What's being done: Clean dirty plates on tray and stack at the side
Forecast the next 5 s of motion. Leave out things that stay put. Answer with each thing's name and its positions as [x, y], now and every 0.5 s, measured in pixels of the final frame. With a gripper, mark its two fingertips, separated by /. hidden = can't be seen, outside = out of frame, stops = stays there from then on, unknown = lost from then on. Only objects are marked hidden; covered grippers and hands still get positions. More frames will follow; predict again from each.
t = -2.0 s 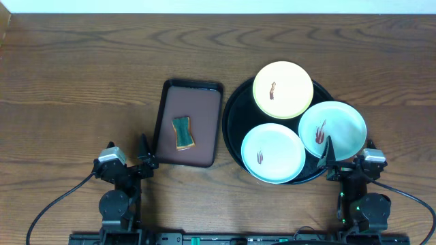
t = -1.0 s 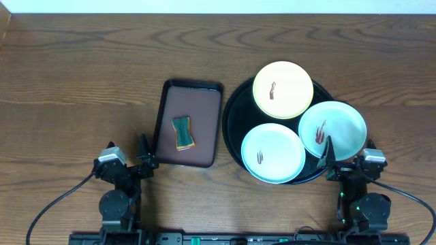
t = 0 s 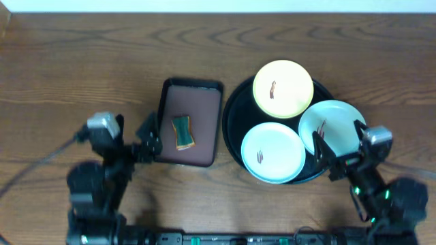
green and orange sponge: [183, 133] [183, 133] [185, 136] [187, 139] [186, 137] [188, 134] [191, 131] [194, 129] [193, 131] [191, 135] [188, 130]
robot's left gripper: [123, 116]/[152, 111] [149, 117]/[175, 106] [177, 139]/[190, 135] [179, 141]/[192, 138] [175, 131]/[189, 129] [177, 121]/[194, 119] [189, 133]/[197, 133] [185, 127]/[197, 126] [193, 128]/[194, 127] [188, 129]/[190, 129] [184, 122]/[185, 122]
robot's right gripper: [314, 131]/[352, 121] [295, 100]/[323, 99] [291, 109]/[316, 111] [293, 109]/[315, 112] [293, 109]/[315, 111] [293, 111]/[315, 113] [293, 111]/[315, 113] [295, 127]/[309, 129] [300, 140]/[316, 144] [300, 152]/[311, 154] [299, 158]/[306, 160]

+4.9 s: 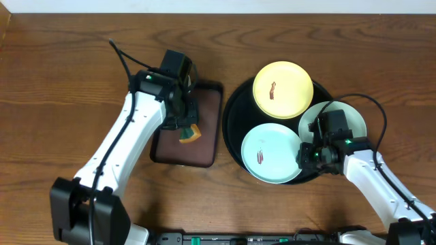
green and orange sponge: [188, 129] [189, 131] [194, 132] [220, 128] [254, 144] [256, 146] [249, 143] [243, 140] [244, 136] [254, 139] [256, 150]
light blue plate: [273, 153] [271, 147] [268, 145] [264, 144] [264, 144] [263, 143] [261, 142] stops
light blue plate: [332, 131] [332, 131] [332, 131] [332, 131] [332, 131] [331, 133] [331, 135] stops
robot's left gripper: [184, 122]/[185, 122] [184, 124]/[185, 124] [187, 125]/[188, 125] [216, 120]/[217, 120] [260, 140]/[261, 140] [238, 139]/[239, 139] [248, 130]/[249, 130] [235, 133]/[236, 133] [230, 128]/[231, 128] [257, 132]/[258, 132] [249, 155]/[251, 155]
robot's right gripper: [297, 159]/[308, 161] [299, 156]/[299, 156] [291, 145]/[299, 147] [291, 144]/[291, 144] [291, 144]/[291, 144] [290, 146]/[290, 146] [289, 146]/[289, 146] stops

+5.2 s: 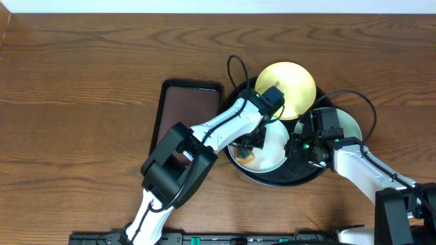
green and orange sponge: [246, 151] [239, 133] [196, 97] [189, 113] [183, 129] stops
light blue plate: [258, 143] [258, 140] [258, 142] [261, 147] [263, 153] [226, 130] [194, 110] [184, 105] [184, 95] [187, 93] [188, 96]
robot's left gripper: [240, 146]/[241, 146] [229, 124]/[230, 125] [187, 91]/[188, 91] [168, 124]/[188, 123] [99, 101]/[132, 89] stops
robot's right gripper: [287, 148]/[287, 148] [286, 149]/[286, 149] [286, 149]/[286, 149] [286, 149]/[286, 149] [292, 151]/[292, 151] [261, 106]/[261, 106] [219, 95]/[219, 95] [204, 86]/[204, 86] [201, 81]/[201, 81] stops

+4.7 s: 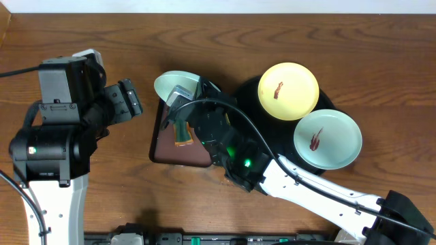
light blue plate: [187, 93] [190, 97] [195, 99] [215, 92] [261, 89] [401, 103] [404, 128] [405, 138] stops
yellow plate: [288, 91] [288, 91] [288, 91] [288, 91] [288, 91] [288, 91] [288, 91] [288, 91] [284, 90] [280, 90] [279, 90]
robot's right gripper: [202, 80]/[202, 80] [202, 80]/[202, 80] [211, 80]/[211, 80] [220, 88]/[220, 88] [300, 72]/[300, 72] [428, 131]/[428, 131] outside [367, 125]/[379, 137] [360, 146]/[362, 147] [335, 152]/[335, 152] [346, 113]/[359, 117]

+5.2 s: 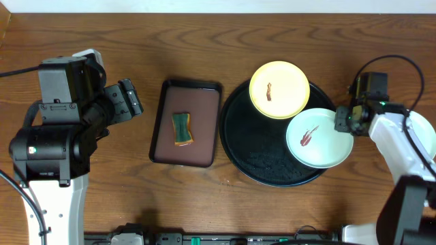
green and orange sponge: [183, 129] [183, 129] [183, 129] [183, 129] [183, 129] [183, 129] [183, 131] [185, 137] [185, 141] [185, 139] [184, 135]
light blue plate: [320, 138] [313, 130] [289, 137] [275, 141] [275, 138] stops
yellow plate: [279, 90] [266, 80] [266, 82] [265, 83] [266, 80] stops
robot's left gripper: [96, 103]/[131, 90] [96, 103]/[131, 90] [96, 103]/[131, 90] [96, 103]/[131, 90] [98, 103]/[132, 90] [143, 126]/[165, 118] [174, 132]/[182, 130] [175, 131]/[188, 128] [185, 149]/[187, 149] [175, 127]/[190, 124] [178, 129]/[183, 128]
robot's right gripper: [343, 122]/[353, 124] [344, 137]/[344, 137] [312, 140]/[312, 140] [294, 134]/[305, 133] [303, 139]/[303, 139] stops

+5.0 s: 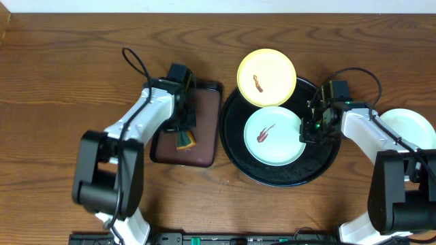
green and orange sponge: [184, 135] [186, 133] [187, 137] [233, 123] [268, 141] [278, 137] [274, 132] [273, 132] [271, 141] [265, 147] [269, 141]
robot's left gripper: [178, 129]/[183, 128] [177, 131]/[186, 129] [185, 136]/[187, 136] [248, 117]/[249, 117] [263, 140]/[265, 140] [270, 132]/[271, 132] [251, 129]/[252, 129] [277, 122]/[278, 122] [273, 145]/[274, 145] [244, 131]/[246, 131] [260, 117]/[261, 117]

